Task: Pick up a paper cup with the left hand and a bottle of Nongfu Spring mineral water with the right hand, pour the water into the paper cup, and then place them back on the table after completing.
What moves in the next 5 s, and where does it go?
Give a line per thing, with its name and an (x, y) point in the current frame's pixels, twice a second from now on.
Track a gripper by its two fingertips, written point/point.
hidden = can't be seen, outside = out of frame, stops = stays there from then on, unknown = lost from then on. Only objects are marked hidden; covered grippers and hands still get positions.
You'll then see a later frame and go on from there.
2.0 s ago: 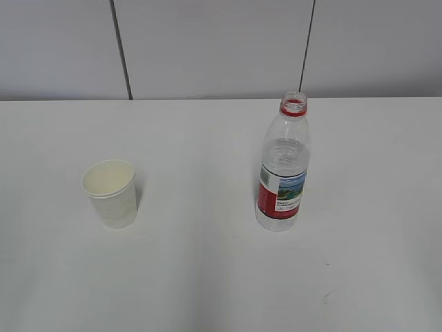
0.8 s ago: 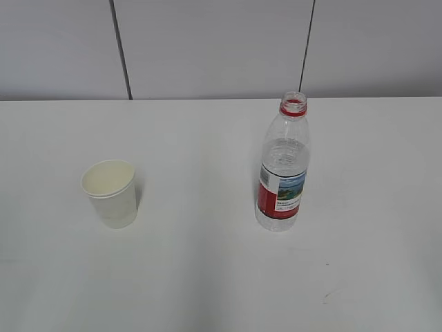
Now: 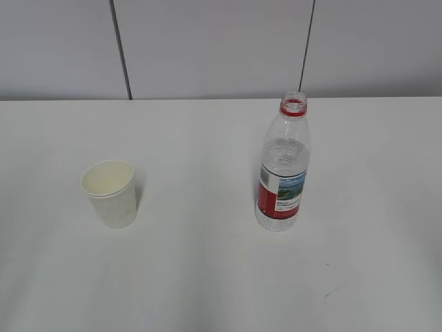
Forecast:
robot's left gripper: outside outside outside outside outside outside (2, 157)/(18, 160) (44, 210)/(58, 214) (67, 239)/(78, 245) (67, 236)/(82, 244) (67, 204)/(99, 221)
robot's right gripper: outside outside outside outside (419, 154)/outside (386, 164)/(422, 156) (368, 169)/(401, 155) (346, 182)/(376, 169) (332, 181)/(359, 166) stops

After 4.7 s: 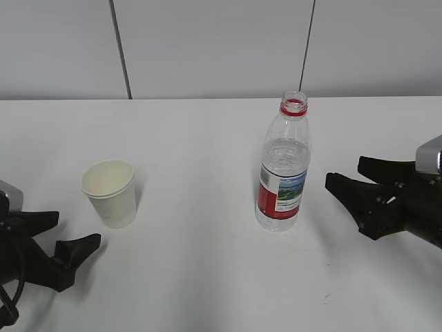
robot's left gripper: (63, 224)/(90, 239) (71, 201)/(102, 219) (86, 191)/(114, 208) (114, 196)/(140, 209) (114, 197)/(138, 209) (117, 199)/(137, 208) stops
robot's right gripper: (331, 180)/(358, 165) (331, 180)/(358, 165) (333, 177)/(360, 163) (334, 176)/(361, 163) (335, 176)/(362, 162) (336, 176)/(364, 164) (326, 186)/(359, 168) (313, 179)/(343, 160) (310, 180)/(338, 162) (280, 196)/(305, 177) (266, 193)/(290, 175)

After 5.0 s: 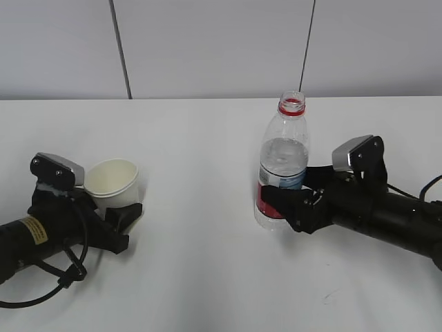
white paper cup: (114, 192) (114, 192) (114, 192) (119, 195) (135, 200) (157, 198) (183, 187) (218, 183) (219, 185) (220, 182) (221, 180)
clear water bottle with red label: (282, 166) (283, 164) (284, 163) (284, 163) (286, 161) (289, 155) (288, 146) (286, 138) (284, 129) (284, 124) (285, 122)
robot's left gripper: (118, 199)/(137, 209) (118, 199)/(137, 208) (118, 199)/(137, 208) (124, 202)/(142, 213) (136, 210)/(152, 222) (159, 206)/(174, 219) (197, 186)/(210, 200) (226, 189)/(239, 206) (224, 193)/(237, 210) (225, 188)/(238, 204) (224, 189)/(237, 205)
robot's right gripper: (266, 193)/(290, 175) (262, 189)/(287, 171) (267, 184)/(283, 172) (267, 184)/(283, 172) (268, 183)/(283, 171) (279, 177)/(295, 162) (280, 175)/(295, 157) (279, 162)/(293, 143) (279, 149)/(291, 126) (285, 145)/(295, 121) (288, 138)/(296, 113)

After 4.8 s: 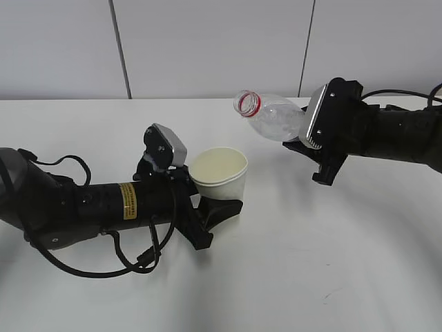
white paper cup: (220, 182) (222, 176) (224, 175) (225, 175) (226, 175) (227, 177) (227, 178) (227, 178) (227, 179) (228, 181) (229, 183)
clear water bottle with red label: (285, 122) (285, 120) (285, 120) (285, 121) (285, 118) (285, 113) (286, 111) (286, 110) (286, 111) stops
robot's left gripper: (224, 189)/(237, 205) (226, 183)/(239, 199) (228, 178)/(241, 193) (229, 180)/(242, 196) (230, 183)/(242, 199) (231, 185)/(243, 201) (231, 185)/(243, 202) (231, 186)/(243, 203) (231, 186)/(243, 203) (232, 188)/(244, 205) (233, 191)/(245, 208)
robot's right gripper: (288, 142)/(296, 117) (289, 138)/(295, 112) (290, 138)/(294, 112) (292, 132)/(295, 106) (293, 128)/(295, 101) (293, 121)/(295, 94) (294, 117)/(295, 90) stops

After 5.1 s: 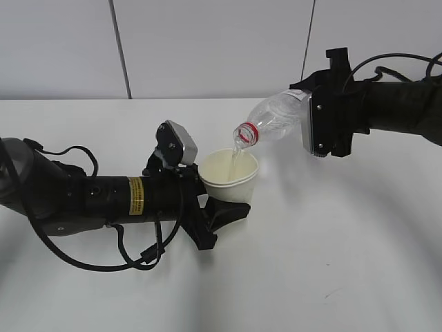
clear water bottle with red label: (286, 113) (286, 114) (286, 115) (286, 115) (286, 115) (286, 115) (286, 114) (286, 112) (286, 111) (286, 109) (286, 102)

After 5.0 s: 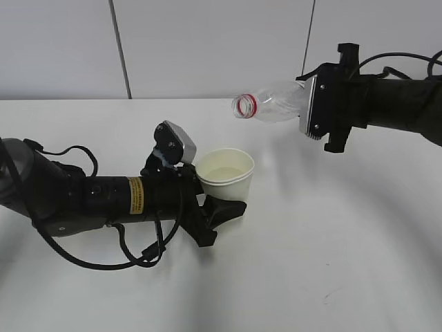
white paper cup: (226, 182) (224, 178) (222, 175) (218, 170) (184, 154) (155, 142) (130, 133) (111, 124) (110, 118) stops
clear water bottle with red label: (286, 101) (291, 92) (295, 83) (300, 76) (301, 81) (303, 82) (307, 79) (308, 81) (306, 97) (308, 104) (312, 102)
robot's left gripper: (229, 190)/(241, 206) (227, 187)/(240, 203) (226, 185)/(240, 200) (221, 180)/(235, 193) (190, 164)/(204, 175) (156, 150)/(170, 159) (122, 139)/(138, 147) (116, 135)/(132, 143) (116, 127)/(133, 135) stops
robot's right gripper: (297, 109)/(300, 83) (294, 107)/(305, 83) (291, 104)/(307, 86) (289, 102)/(308, 90) (286, 107)/(305, 99) (288, 99)/(307, 94) (293, 96)/(312, 91) (291, 101)/(310, 97) (290, 113)/(309, 110) (293, 119)/(312, 116) (296, 120)/(315, 118)

